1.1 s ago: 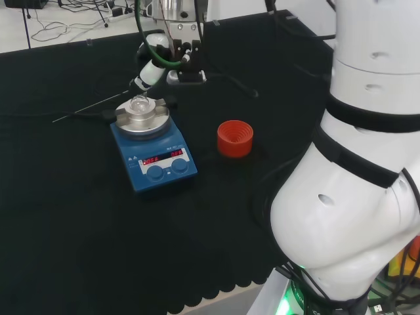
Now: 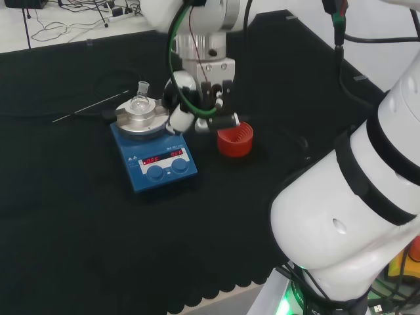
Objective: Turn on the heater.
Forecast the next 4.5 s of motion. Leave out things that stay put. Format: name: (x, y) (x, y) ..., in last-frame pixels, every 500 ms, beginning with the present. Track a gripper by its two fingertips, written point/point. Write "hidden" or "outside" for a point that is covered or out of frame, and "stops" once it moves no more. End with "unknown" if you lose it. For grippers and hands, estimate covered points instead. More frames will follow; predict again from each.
robot gripper: (206, 121)/(222, 119) (199, 139)/(215, 136) (193, 157)/(209, 153) (190, 164)/(206, 159) (189, 166)/(205, 162) stops

